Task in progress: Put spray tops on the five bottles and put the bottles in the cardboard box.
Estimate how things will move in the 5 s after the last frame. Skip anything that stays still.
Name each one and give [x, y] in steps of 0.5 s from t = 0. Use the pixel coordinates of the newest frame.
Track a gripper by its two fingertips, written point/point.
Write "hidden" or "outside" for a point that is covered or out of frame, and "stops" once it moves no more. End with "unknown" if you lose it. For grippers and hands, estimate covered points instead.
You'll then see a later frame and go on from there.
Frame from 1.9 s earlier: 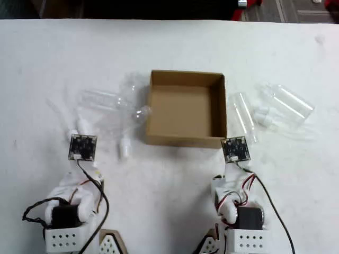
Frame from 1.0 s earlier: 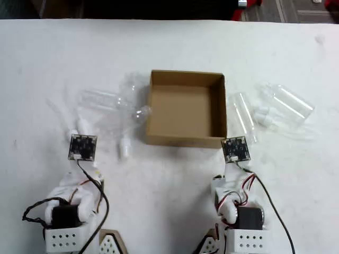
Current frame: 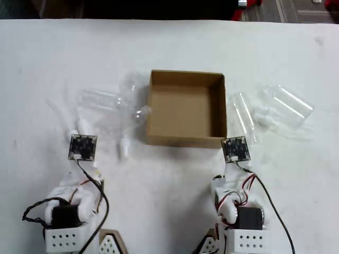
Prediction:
left gripper: [92, 175]/[98, 176] [92, 175]/[98, 176] [92, 175]/[98, 176] [92, 175]/[98, 176] [92, 175]/[98, 176] [92, 175]/[98, 176] [92, 175]/[98, 176] [92, 175]/[98, 176] [85, 167]/[90, 168] [71, 152]/[76, 153] [57, 137]/[63, 139]

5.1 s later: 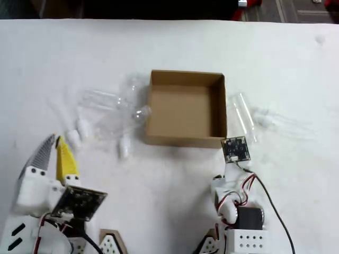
clear plastic bottle: [103, 101] [103, 101] [103, 101] [103, 101] [103, 101] [102, 101] [101, 102] [100, 102] [99, 103] [98, 104] [96, 104]
left gripper: [55, 134]/[60, 136] [99, 120]/[107, 130] [130, 114]/[143, 134] [135, 110]/[150, 133] [135, 109]/[149, 130] [132, 109]/[147, 130] [129, 108]/[144, 128] [129, 109]/[143, 128] [131, 112]/[142, 128] [133, 115]/[142, 128] [136, 107]/[143, 119]

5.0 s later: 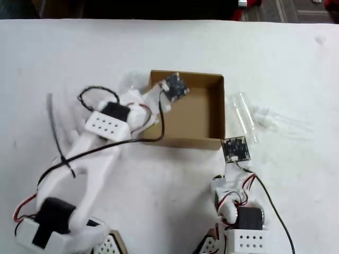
clear plastic bottle: hidden hidden hidden hidden [197, 101] [195, 93] hidden hidden hidden hidden hidden
left gripper: [136, 107]/[143, 119] [165, 93]/[174, 103] [179, 80]/[188, 90] [173, 73]/[183, 83] [168, 66]/[178, 76] [177, 75]/[185, 86] [201, 89]/[207, 104] [210, 95]/[215, 113] [206, 92]/[212, 110] [201, 92]/[205, 109] [195, 94]/[197, 112]

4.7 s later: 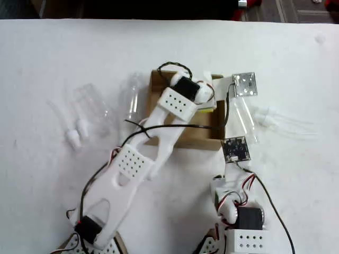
clear plastic bottle: hidden hidden hidden [186, 108] hidden [186, 110] [179, 105] [175, 88] hidden hidden [82, 80]
left gripper: [199, 93]/[201, 111] [193, 95]/[193, 112] [186, 97]/[185, 114] [185, 100]/[184, 117] [199, 105]/[197, 123] [202, 108]/[200, 126] [199, 107]/[194, 119] [194, 91]/[190, 102] [196, 67]/[200, 79] [192, 47]/[203, 58] [129, 40]/[144, 50]

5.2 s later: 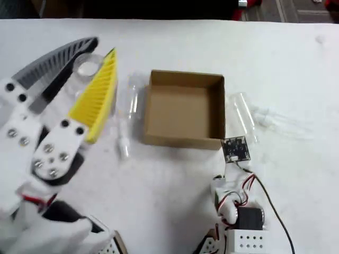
clear plastic bottle: [82, 80] [64, 125] [88, 120] [144, 89] [165, 74] [163, 76] [163, 78] [163, 81] stops
left gripper: [98, 38]/[115, 48] [76, 89]/[91, 97] [97, 94]/[111, 101] [149, 63]/[160, 66] [170, 50]/[179, 51] [167, 51]/[175, 53] [165, 52]/[173, 53] [165, 52]/[181, 55] [158, 47]/[179, 51] [123, 44]/[146, 49] [94, 100]/[111, 117]

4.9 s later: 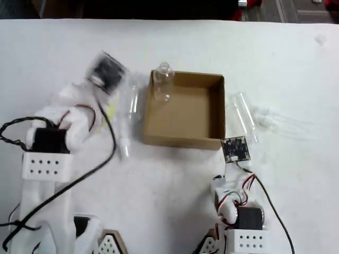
clear plastic bottle: hidden [94, 104] [94, 104] [94, 104] [94, 104] [94, 104] [94, 104] hidden hidden [90, 101] [88, 99]
left gripper: [95, 91]/[114, 108] [87, 137]/[102, 154] [91, 143]/[105, 158] [84, 140]/[94, 158] [76, 138]/[82, 158] [69, 135]/[71, 158] [91, 116]/[91, 138] [103, 113]/[100, 134] [106, 110]/[104, 129] [87, 78]/[91, 94] [76, 67]/[87, 79]
right gripper: [217, 177]/[224, 176] [222, 148]/[228, 147] [198, 118]/[221, 115] [204, 122]/[221, 119] [210, 126]/[221, 124] [216, 130]/[221, 128] [220, 128]/[225, 127] [226, 125]/[230, 125] stops

